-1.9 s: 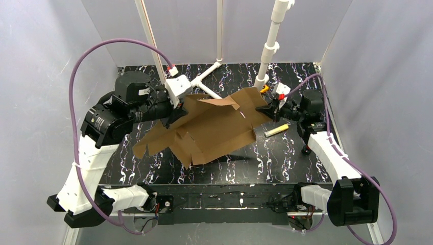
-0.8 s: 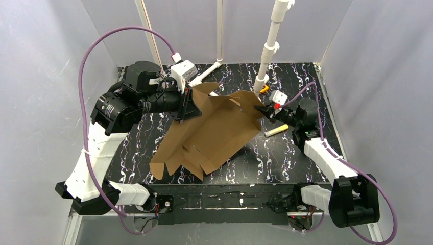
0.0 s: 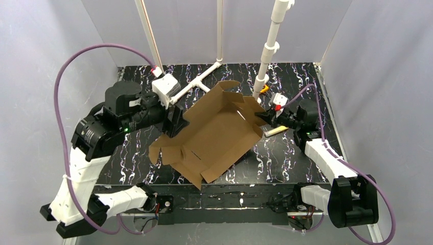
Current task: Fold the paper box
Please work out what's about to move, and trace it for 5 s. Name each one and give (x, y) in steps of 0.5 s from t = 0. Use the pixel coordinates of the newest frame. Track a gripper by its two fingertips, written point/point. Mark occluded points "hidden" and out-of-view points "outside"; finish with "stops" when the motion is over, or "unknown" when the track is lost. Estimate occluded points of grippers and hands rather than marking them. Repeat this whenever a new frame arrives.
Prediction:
brown cardboard box: (210, 134) (221, 136) (221, 134) (219, 132) (219, 131) (215, 125) (217, 122) (216, 124) (216, 136) (221, 142) (222, 145)
robot's left gripper: (178, 107)/(190, 120) (170, 123)/(186, 140) (166, 125)/(183, 138) (160, 131)/(177, 139) (170, 128)/(185, 134) (180, 126)/(180, 126) (181, 118)/(181, 118) (186, 117)/(186, 117) (190, 133)/(190, 133) (190, 136)/(190, 136) (188, 133)/(188, 133)

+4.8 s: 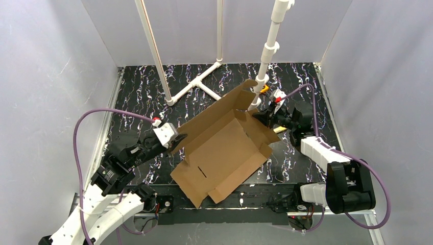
brown cardboard box: (223, 146) (221, 144) (219, 139) (215, 129) (212, 125) (213, 129) (213, 129) (212, 130) stops
robot's left gripper: (188, 133)/(188, 133) (188, 130)/(188, 130) (189, 129)/(189, 129) (186, 116)/(186, 116) (185, 120)/(185, 120) (190, 126)/(190, 126) (192, 129)/(192, 129) (190, 132)/(190, 132) stops
robot's right gripper: (253, 114)/(254, 113) (254, 117)/(256, 114) (256, 116)/(256, 116) (252, 103)/(252, 103) (247, 103)/(247, 103) (250, 110)/(250, 110) (249, 113)/(249, 113) stops

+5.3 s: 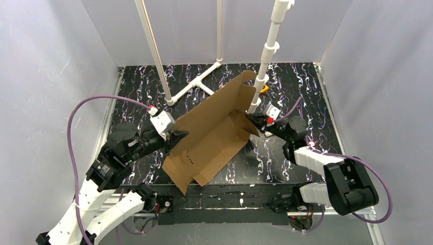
brown cardboard box: (209, 132) (209, 132) (209, 135) (209, 139) (209, 145) (217, 166) (217, 147) (213, 128) (204, 125) (204, 127) (208, 131)
robot's left gripper: (189, 131)/(189, 131) (191, 130)/(191, 130) (190, 132)/(190, 132) (190, 134)/(190, 134) (190, 137)/(190, 137) (189, 141)/(189, 141) (187, 130)/(187, 130) (187, 114)/(187, 114) (187, 121)/(187, 121) (183, 127)/(183, 127) (181, 131)/(181, 131)
robot's right gripper: (246, 115)/(246, 115) (242, 119)/(243, 117) (240, 123)/(242, 118) (244, 130)/(246, 121) (257, 134)/(258, 122) (256, 135)/(259, 124) (265, 128)/(270, 120) (266, 114)/(273, 107) (253, 117)/(259, 108) (254, 122)/(259, 111) (248, 126)/(252, 115)

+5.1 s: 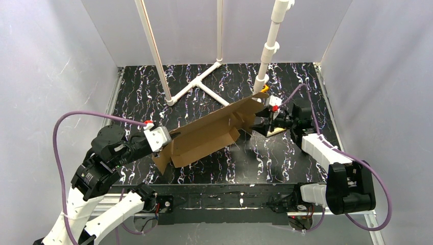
brown cardboard box: (209, 132) (209, 131) (210, 129) (210, 128) (209, 129) (209, 130) (209, 131) (209, 130) (207, 129) (205, 127) (203, 125)
robot's right gripper: (249, 126)/(252, 114) (251, 115)/(251, 115) (250, 117)/(250, 117) (244, 127)/(246, 122) (244, 132)/(246, 124) (250, 130)/(253, 119) (247, 123)/(250, 116) (241, 122)/(247, 111) (235, 127)/(240, 114) (232, 126)/(236, 114) (228, 123)/(230, 115)

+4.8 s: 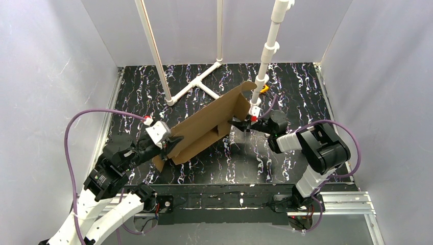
brown cardboard box: (204, 126) (202, 125) (199, 120) (209, 131) (218, 144) (216, 141) (215, 139) (214, 136) (216, 136) (219, 139) (221, 141)
robot's left gripper: (184, 135)/(184, 135) (184, 135)/(184, 135) (177, 127)/(177, 127) (181, 124)/(181, 124) (188, 130)/(188, 130) (186, 128)/(186, 128) (186, 128)/(186, 128) (187, 129)/(187, 129) (195, 130)/(195, 130) stops
robot's right gripper: (228, 121)/(230, 115) (228, 115)/(228, 113) (229, 105)/(229, 105) (247, 125)/(247, 125) (251, 138)/(253, 135) (249, 141)/(252, 135) (247, 135)/(252, 128) (251, 139)/(257, 130) (248, 136)/(254, 127) (248, 138)/(254, 128) (251, 137)/(258, 128)

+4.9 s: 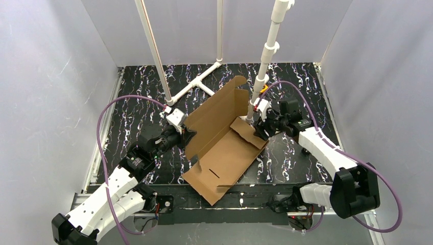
brown cardboard box: (221, 141) (222, 141) (222, 141) (222, 141) (222, 141) (222, 141) (221, 140) (221, 140) (219, 138) (214, 131) (209, 121)
robot's left gripper: (197, 131)/(197, 131) (199, 133)/(199, 133) (201, 133)/(201, 133) (200, 133)/(200, 133) (201, 134)/(201, 134) (202, 134)/(202, 134) (199, 132)/(199, 132) (197, 132)/(197, 132) (195, 129)/(195, 129) (180, 117)/(195, 126) (160, 132)/(179, 134)
robot's right gripper: (253, 134)/(259, 124) (250, 138)/(255, 131) (252, 132)/(252, 132) (252, 132)/(252, 132) (250, 138)/(254, 132) (249, 130)/(250, 130) (248, 131)/(251, 129) (249, 133)/(255, 126) (251, 132)/(251, 132) (248, 130)/(248, 130) (247, 127)/(248, 127)

